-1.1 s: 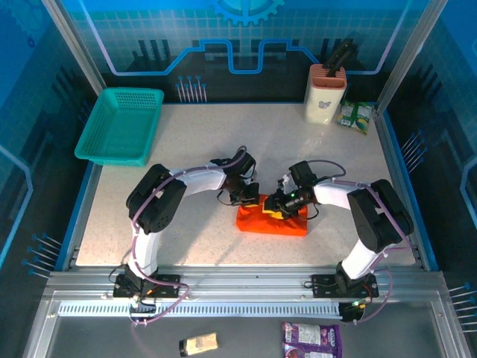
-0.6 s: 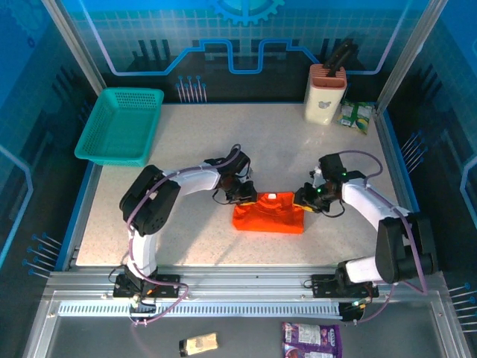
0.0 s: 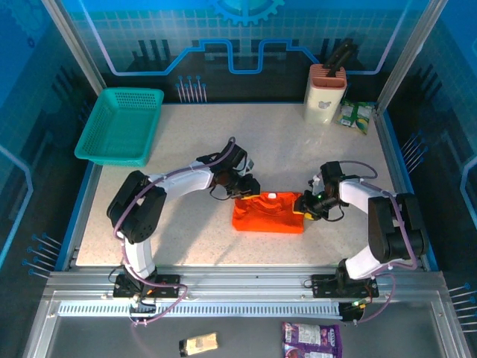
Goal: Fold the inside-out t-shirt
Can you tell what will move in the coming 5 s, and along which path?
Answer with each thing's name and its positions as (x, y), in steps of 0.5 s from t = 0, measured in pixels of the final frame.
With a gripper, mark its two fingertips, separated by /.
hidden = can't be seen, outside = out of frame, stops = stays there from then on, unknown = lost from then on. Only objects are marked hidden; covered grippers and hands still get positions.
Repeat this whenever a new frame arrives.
orange folded t-shirt: (268, 213) (293, 192) (317, 171) (341, 151) (344, 151) (347, 151) stops
robot's left gripper: (254, 196)/(258, 194) (236, 191)/(241, 189) (214, 197)/(218, 195) (200, 194)/(204, 192) (183, 195)/(189, 192) (168, 194)/(182, 188) (146, 185)/(171, 176) (149, 175)/(175, 172) (157, 167)/(181, 167) stops
robot's right gripper: (294, 211)/(301, 215) (302, 195)/(303, 195) (340, 161)/(340, 161) (366, 151)/(366, 151) (373, 154)/(373, 154) (374, 141)/(387, 144) (328, 159)/(354, 162) (319, 169)/(345, 170) (311, 168)/(336, 166) stops

